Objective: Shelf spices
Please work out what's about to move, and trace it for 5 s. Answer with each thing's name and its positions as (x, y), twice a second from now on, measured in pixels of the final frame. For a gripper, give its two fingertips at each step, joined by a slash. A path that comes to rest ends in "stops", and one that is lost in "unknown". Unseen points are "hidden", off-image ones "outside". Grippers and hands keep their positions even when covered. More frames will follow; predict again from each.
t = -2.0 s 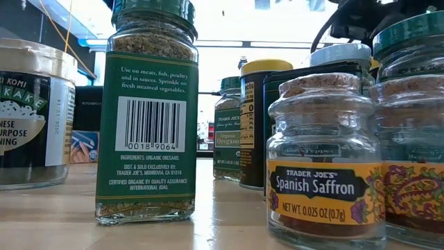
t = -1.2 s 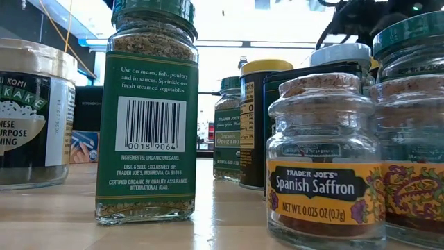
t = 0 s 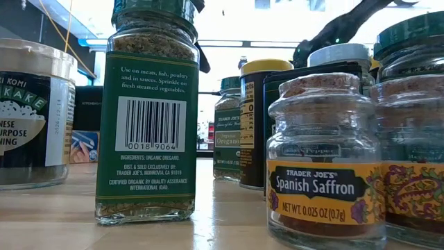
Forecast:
robot's right gripper: (286, 109)/(284, 109) (283, 121)/(280, 121) (282, 121)/(280, 121) (281, 120)/(278, 120) (281, 121)/(276, 119) (279, 122)/(274, 119) (278, 122)/(273, 119) (275, 116)/(270, 113) (274, 86)/(272, 84) (296, 61)/(286, 66) (290, 43)/(283, 60)

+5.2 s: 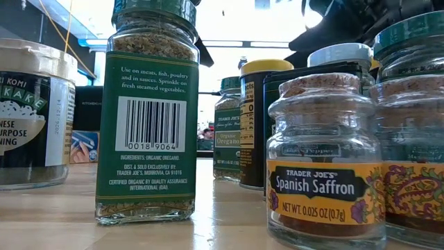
robot's right gripper: (289, 46)/(279, 63) (286, 94)/(277, 98) (292, 117)/(286, 118) (293, 97)/(289, 100) (304, 91)/(303, 91) (292, 114)/(291, 114) (290, 115)/(289, 112) (287, 109)/(287, 105) (292, 99)/(292, 98) (299, 136)/(299, 136) (298, 139)/(298, 139)

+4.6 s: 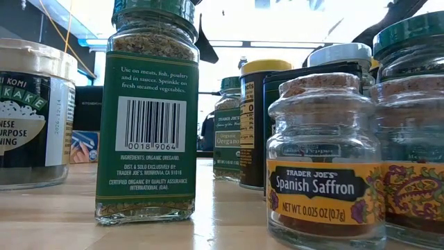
robot's left gripper: (219, 62)/(219, 62) (219, 62)/(219, 62) (219, 62)/(219, 62) (219, 62)/(219, 62) (219, 62)/(219, 62) (219, 62)/(219, 62) (219, 62)/(219, 62) (219, 62)/(219, 62) (219, 62)/(219, 62) (220, 60)/(220, 60) outside
robot's right gripper: (298, 138)/(298, 138) (298, 141)/(298, 141) (286, 135)/(286, 135) (287, 134)/(287, 134) (292, 133)/(292, 133) (295, 130)/(295, 130) (292, 128)/(292, 128) (285, 126)/(285, 126) (283, 124)/(283, 124) (280, 80)/(280, 80) outside

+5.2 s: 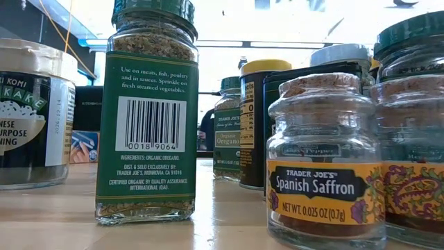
oregano jar with barcode label: (148, 108) (148, 108) (148, 108) (148, 108) (148, 108) (148, 108) (148, 108) (148, 108) (135, 107) (129, 107) (122, 107)
black can with yellow lid: (266, 124) (266, 124) (266, 124) (264, 124) (256, 126) (250, 126) stops
robot's left gripper: outside outside (294, 51)/(275, 39) (307, 70)/(301, 54) (296, 80)/(289, 68) (284, 86)/(276, 72) (287, 90)/(275, 70) (286, 79)/(275, 57) (287, 77)/(267, 55) (304, 88)/(294, 75) (311, 105)/(305, 93)

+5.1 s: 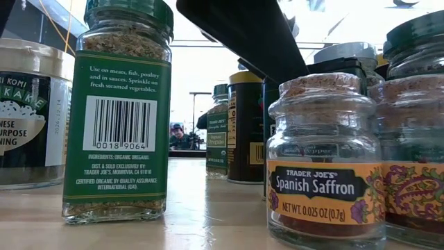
dark green spice tin: (315, 133) (317, 106) (314, 104) (311, 103) (312, 106) hidden hidden hidden hidden hidden hidden
glass jar with white lid: (346, 119) (333, 99) hidden hidden hidden hidden hidden hidden hidden hidden hidden
robot's left gripper: (311, 104)/(305, 93) (311, 63)/(312, 50) outside (304, 80)/(309, 77) (309, 127)/(317, 128) (283, 78)/(294, 76) outside outside outside outside outside
robot's right gripper: outside outside outside outside outside outside (330, 50)/(327, 55) (314, 95)/(307, 98) (308, 123)/(301, 123) (312, 130)/(308, 130) (305, 88)/(301, 88)

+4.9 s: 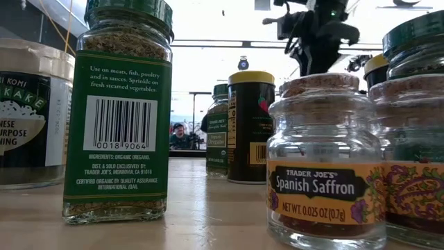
robot's right gripper: (306, 89)/(302, 89) (297, 106)/(295, 106) (292, 114)/(290, 114) (290, 114)/(288, 112) (292, 115)/(289, 112) (292, 115)/(289, 112) (293, 115)/(289, 112) (298, 109)/(293, 105) (315, 128)/(314, 127) (302, 130)/(302, 130) (295, 127)/(295, 127)

